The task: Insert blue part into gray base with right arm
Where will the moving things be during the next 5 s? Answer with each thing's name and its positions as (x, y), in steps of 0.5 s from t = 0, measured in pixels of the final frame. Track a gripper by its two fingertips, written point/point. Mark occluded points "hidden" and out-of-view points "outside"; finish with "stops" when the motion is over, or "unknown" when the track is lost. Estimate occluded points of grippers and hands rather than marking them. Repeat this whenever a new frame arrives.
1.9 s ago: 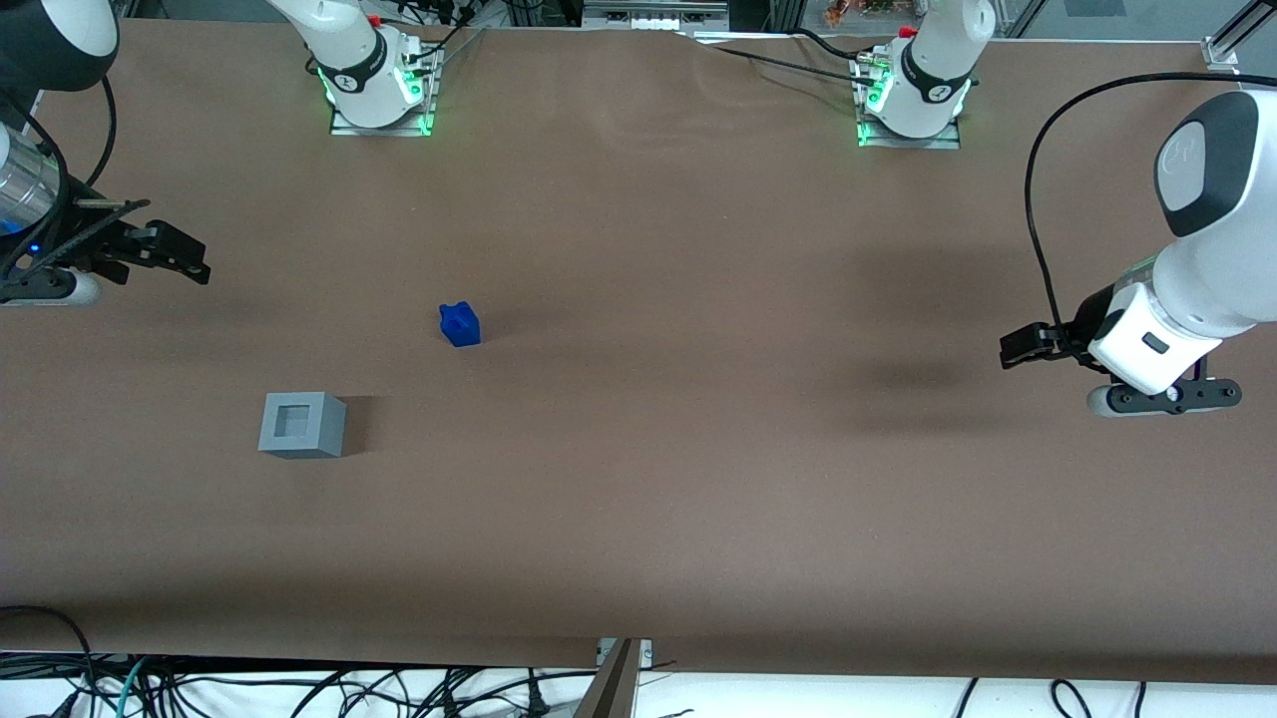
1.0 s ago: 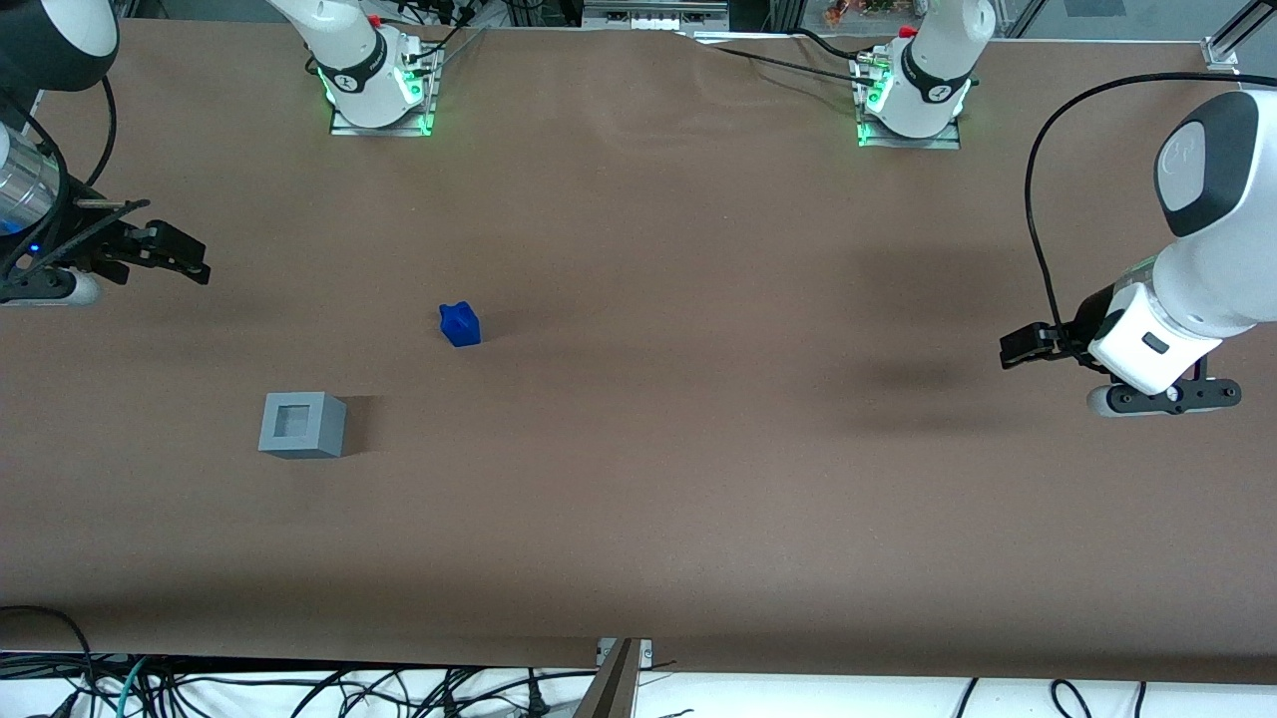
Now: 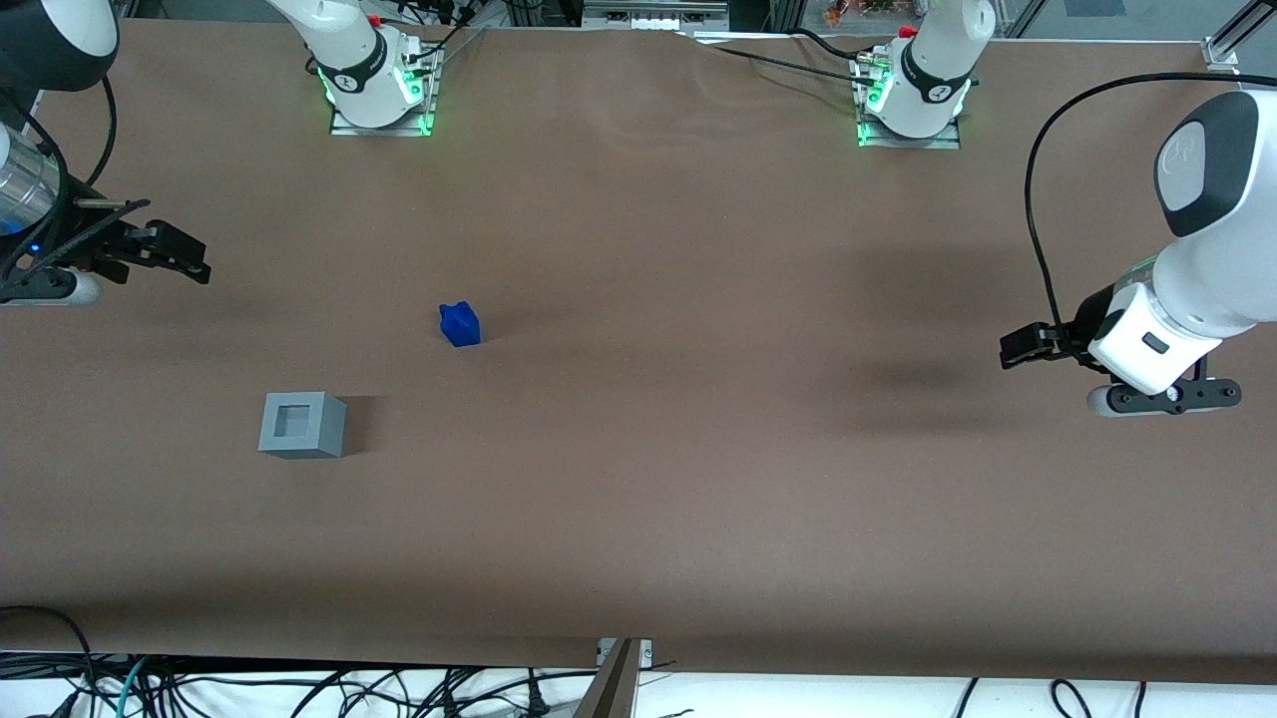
blue part: (461, 323) (461, 323) (461, 323) (461, 323) (461, 323) (461, 323) (461, 323) (461, 323) (423, 337) (360, 359) (286, 386)
gripper: (130, 278)/(203, 278) (130, 278)/(203, 278) (130, 278)/(204, 278) (137, 269)/(210, 268) (268, 313)/(337, 300) (372, 343)/(433, 333) (416, 340)/(470, 329) (426, 327)/(474, 317) (437, 329)/(465, 323) (327, 358)/(361, 357) (250, 386)/(282, 387)

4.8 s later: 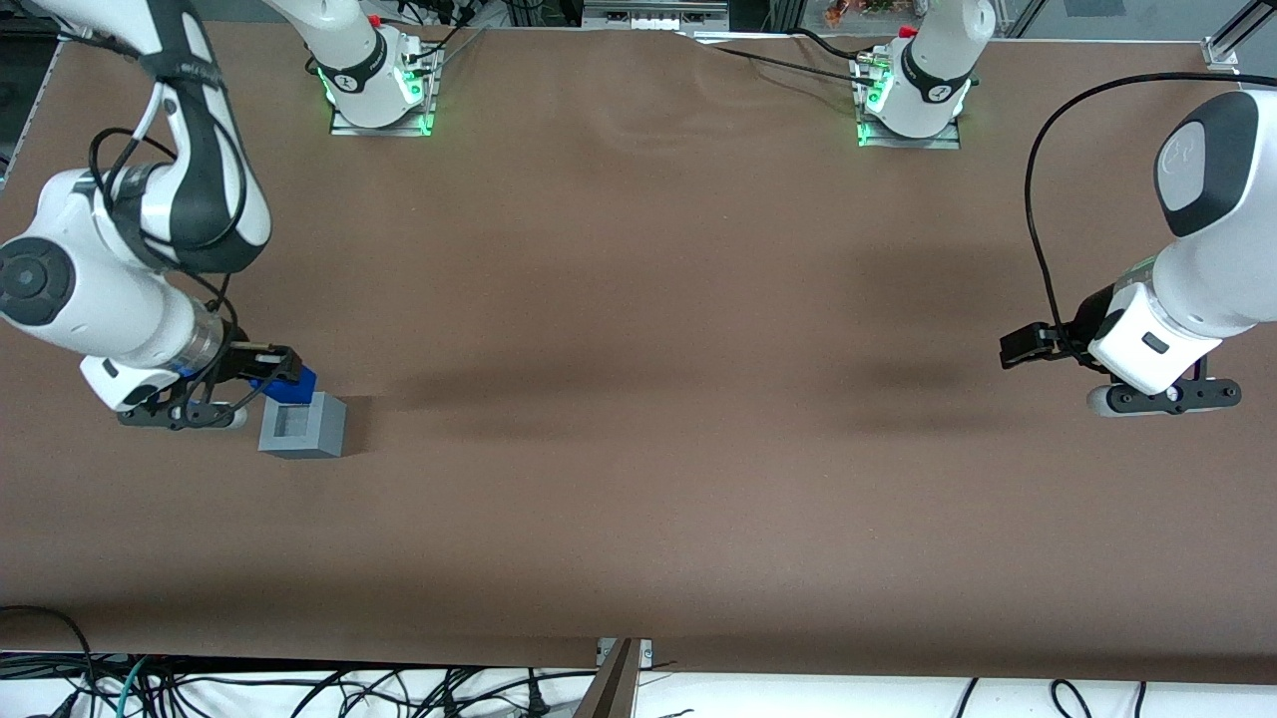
blue part: (287, 383) (283, 394) (278, 405) stops
gripper: (260, 378)/(293, 379) (256, 408)/(287, 409) (253, 417)/(285, 416) (248, 416)/(280, 414) (255, 414)/(287, 411) (256, 414)/(287, 411) (257, 414)/(289, 411) (259, 414)/(290, 411) (245, 415)/(299, 409) (213, 380)/(276, 373) (136, 278)/(210, 268)

